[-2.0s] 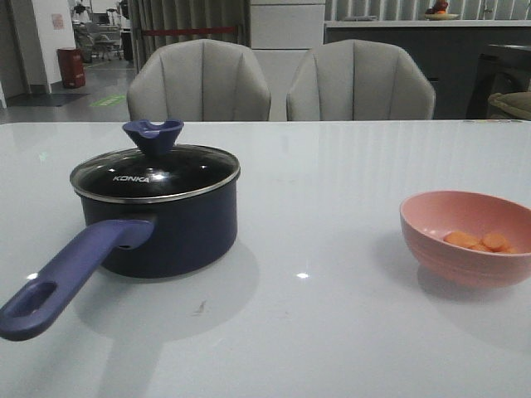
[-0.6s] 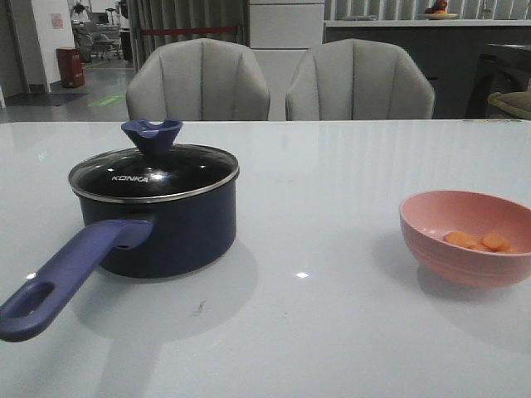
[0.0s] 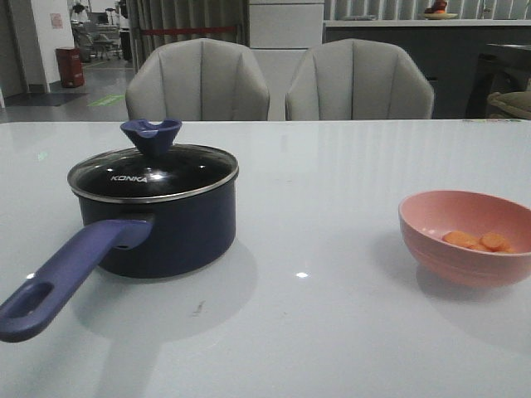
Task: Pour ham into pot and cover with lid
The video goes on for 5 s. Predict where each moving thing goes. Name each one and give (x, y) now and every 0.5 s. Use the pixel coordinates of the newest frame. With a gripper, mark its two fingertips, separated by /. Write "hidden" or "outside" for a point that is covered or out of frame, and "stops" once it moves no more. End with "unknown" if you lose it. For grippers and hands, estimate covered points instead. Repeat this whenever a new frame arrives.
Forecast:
glass lid with blue knob: (154, 168) (154, 168) (154, 168) (154, 168) (154, 168) (154, 168) (154, 168) (154, 168) (154, 168) (154, 151) (124, 129)
left gripper: outside outside outside outside (50, 62)/(131, 71) (100, 102)/(181, 111) (113, 123)/(194, 128) (115, 140)/(196, 140) (120, 147)/(192, 145) (122, 129)/(191, 129) (91, 105)/(158, 105)

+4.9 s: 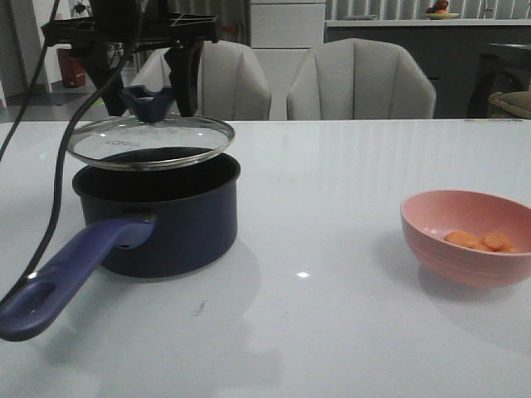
glass lid with blue knob: (151, 137) (31, 102) (4, 174) (10, 237) stops
left gripper: (118, 114)/(187, 114) (0, 76)/(56, 74) outside outside outside outside outside outside outside outside outside

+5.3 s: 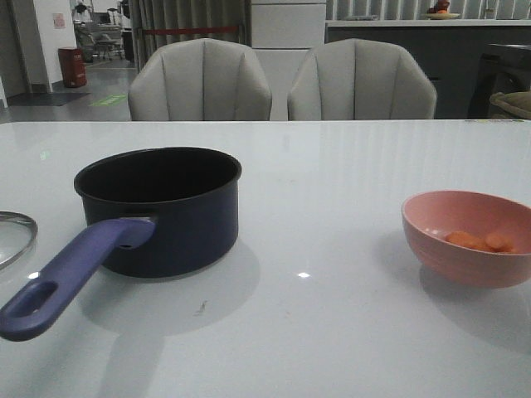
pink bowl: (470, 238) (453, 206) (435, 174) (418, 143) (320, 119) (221, 97) (145, 73) (124, 46) (126, 23) (131, 12) (135, 5)
orange ham slices: (480, 243) hidden hidden hidden hidden hidden (145, 104) (123, 85) (124, 57) (129, 37) (134, 23)
right gripper: outside outside outside (460, 142)/(485, 153) (364, 118)/(388, 125) (267, 93)/(289, 96) (192, 69)/(217, 69) (172, 40)/(202, 44) (173, 20)/(202, 27) outside outside

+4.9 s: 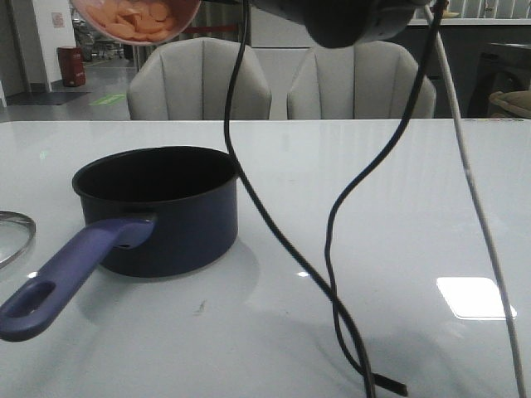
pink bowl: (135, 3) (132, 12) (130, 20) (136, 19) (149, 11) (161, 10) (204, 47) (367, 128) (463, 211) (485, 240) (486, 242)
orange ham slices: (133, 20) (138, 40) (143, 59) hidden hidden hidden hidden hidden hidden hidden hidden
right gripper: outside outside (149, 36)/(164, 55) (155, 29)/(172, 45) (166, 16)/(184, 27) (183, 6)/(204, 11) (254, 25)/(285, 22) (409, 118)/(442, 111) (509, 197)/(517, 201) (524, 216)/(529, 224) outside

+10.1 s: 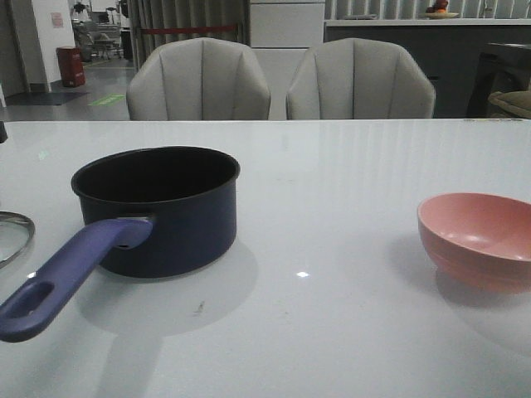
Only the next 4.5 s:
glass lid with blue knob: (13, 238) (14, 237) (15, 231) (15, 208) (20, 159) (64, 114) (123, 119) (154, 147) (158, 160) (157, 163)
left gripper: outside outside outside outside (0, 105)/(25, 98) (30, 88)/(81, 80) (85, 89)/(152, 84) (120, 116)/(185, 115) (127, 130)/(191, 130) (128, 133)/(191, 134)

